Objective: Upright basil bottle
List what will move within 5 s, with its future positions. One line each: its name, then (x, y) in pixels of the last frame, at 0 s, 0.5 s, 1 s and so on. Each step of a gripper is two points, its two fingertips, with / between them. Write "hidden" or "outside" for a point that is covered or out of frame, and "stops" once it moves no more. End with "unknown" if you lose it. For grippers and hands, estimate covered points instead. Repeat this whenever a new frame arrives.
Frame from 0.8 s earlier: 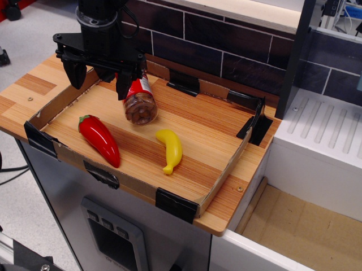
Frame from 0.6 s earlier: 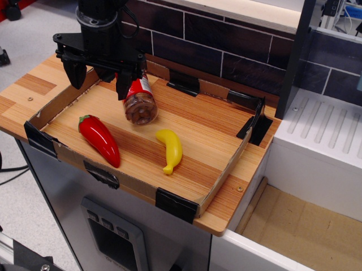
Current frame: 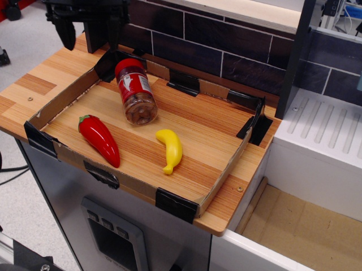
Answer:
red-capped basil bottle: (136, 92) (136, 92) (136, 92) (135, 92) (133, 93) (133, 90) (126, 80) (118, 69) (115, 60) (112, 60) (111, 61)
black robot gripper: (70, 50)/(114, 50) (92, 43)/(134, 41) (97, 62)/(137, 60) (100, 61)/(141, 57) (106, 73)/(145, 70) (107, 79)/(145, 74) (100, 65)/(138, 61) (94, 52)/(132, 48) (88, 43)/(128, 39) (86, 39)/(128, 36) (88, 17)/(133, 15)

